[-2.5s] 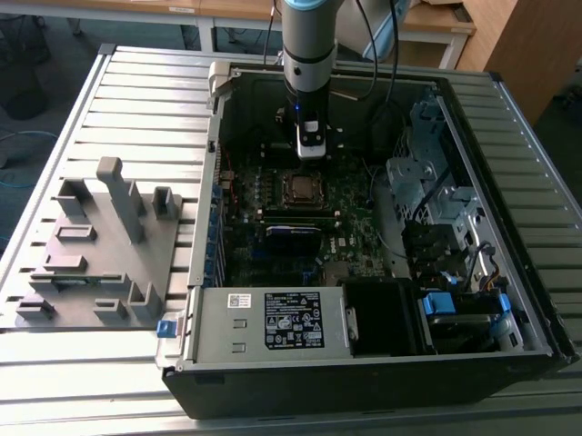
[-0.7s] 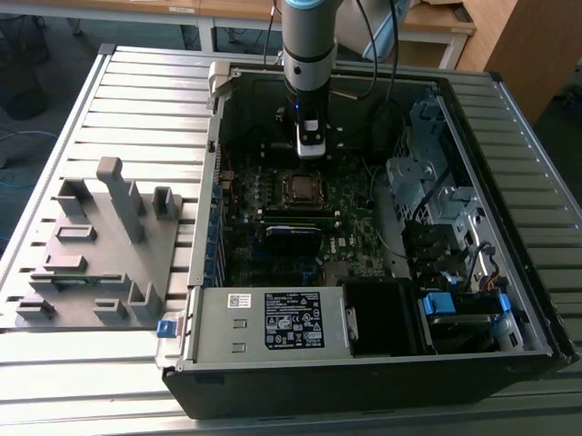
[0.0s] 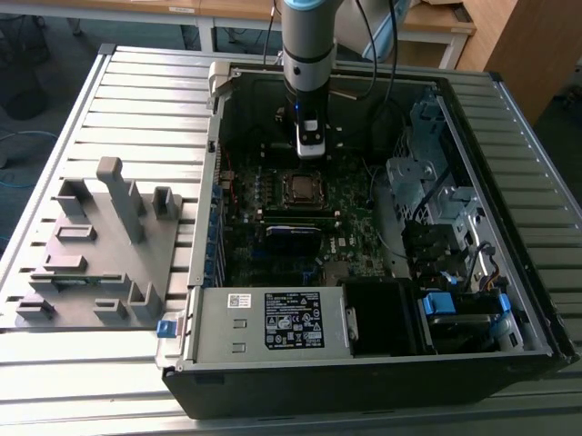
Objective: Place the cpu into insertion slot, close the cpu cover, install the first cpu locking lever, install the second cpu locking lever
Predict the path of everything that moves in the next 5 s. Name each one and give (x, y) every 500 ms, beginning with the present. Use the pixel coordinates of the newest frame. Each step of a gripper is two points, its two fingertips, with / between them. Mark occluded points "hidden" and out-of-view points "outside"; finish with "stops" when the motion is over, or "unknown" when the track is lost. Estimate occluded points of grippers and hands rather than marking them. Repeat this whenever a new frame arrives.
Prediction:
metal cpu locking lever: (302, 170) (301, 165) (301, 163) (301, 163) (300, 161) (299, 160) stops
black robot gripper: (303, 168)/(307, 168) (303, 167)/(307, 167) (303, 167)/(307, 167) (303, 166)/(307, 166) (303, 162)/(308, 162) (304, 158)/(309, 158) (305, 154)/(309, 154) (305, 152)/(309, 152) (305, 150)/(309, 150) (305, 146)/(310, 146) (306, 142)/(311, 142)

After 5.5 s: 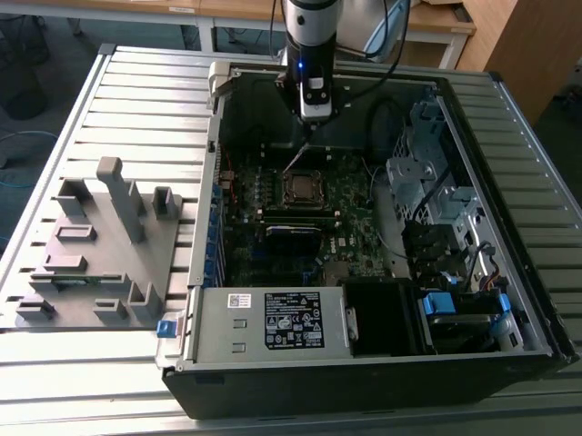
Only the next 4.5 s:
metal cpu locking lever: (296, 156) (297, 157) (298, 158) (299, 159) (299, 160) (300, 162) (301, 164) stops
black robot gripper: (306, 139)/(311, 139) (306, 142)/(311, 142) (306, 146)/(311, 146) (306, 149)/(310, 149) (306, 153)/(310, 153) (306, 157)/(311, 157) (306, 161)/(311, 161) (306, 164)/(311, 164) stops

